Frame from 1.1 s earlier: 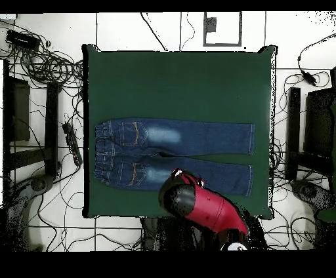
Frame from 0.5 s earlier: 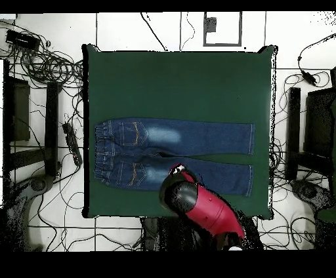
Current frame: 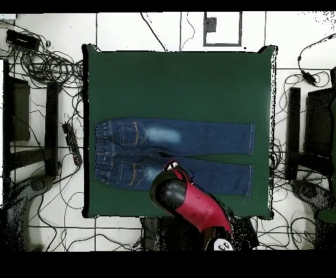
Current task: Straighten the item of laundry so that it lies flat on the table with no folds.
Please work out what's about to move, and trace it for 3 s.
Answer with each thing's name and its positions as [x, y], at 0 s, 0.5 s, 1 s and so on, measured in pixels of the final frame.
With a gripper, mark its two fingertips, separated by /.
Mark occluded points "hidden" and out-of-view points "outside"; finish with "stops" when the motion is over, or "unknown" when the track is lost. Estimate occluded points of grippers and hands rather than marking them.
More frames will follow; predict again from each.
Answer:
red robot arm gripper: [166, 179]/[174, 175] [162, 175]/[169, 172] [149, 173]/[156, 170] [136, 174]/[144, 171] [128, 177]/[135, 173] [120, 181]/[127, 178] [119, 179]/[126, 177]

